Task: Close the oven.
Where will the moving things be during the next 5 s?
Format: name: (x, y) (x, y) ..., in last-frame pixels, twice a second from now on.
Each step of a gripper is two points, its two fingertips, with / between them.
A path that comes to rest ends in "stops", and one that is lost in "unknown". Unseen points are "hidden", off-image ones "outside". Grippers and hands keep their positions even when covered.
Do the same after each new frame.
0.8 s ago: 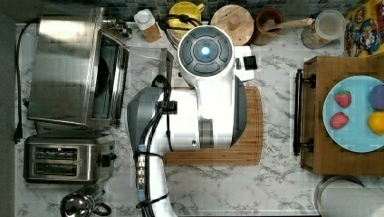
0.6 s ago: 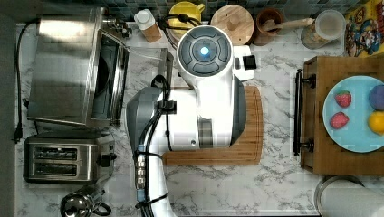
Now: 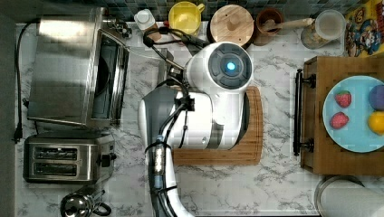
gripper: (192, 82)/(186, 80) (182, 97)/(177, 96) (186, 94)/(182, 93) (182, 97)/(178, 96) (177, 103)/(173, 102) (177, 100)/(173, 99) (172, 97)/(169, 97) (171, 96)/(168, 95) (170, 97)/(166, 96) (168, 96)/(165, 96) (160, 92)/(156, 92)

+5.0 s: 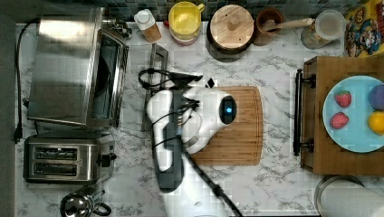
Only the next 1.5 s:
glass toaster oven door: (142, 86) (128, 83) (115, 80) (109, 79)
gripper: (160, 92)/(156, 92) (135, 85)/(130, 85) (97, 83)/(92, 84) (85, 91)/(79, 91)

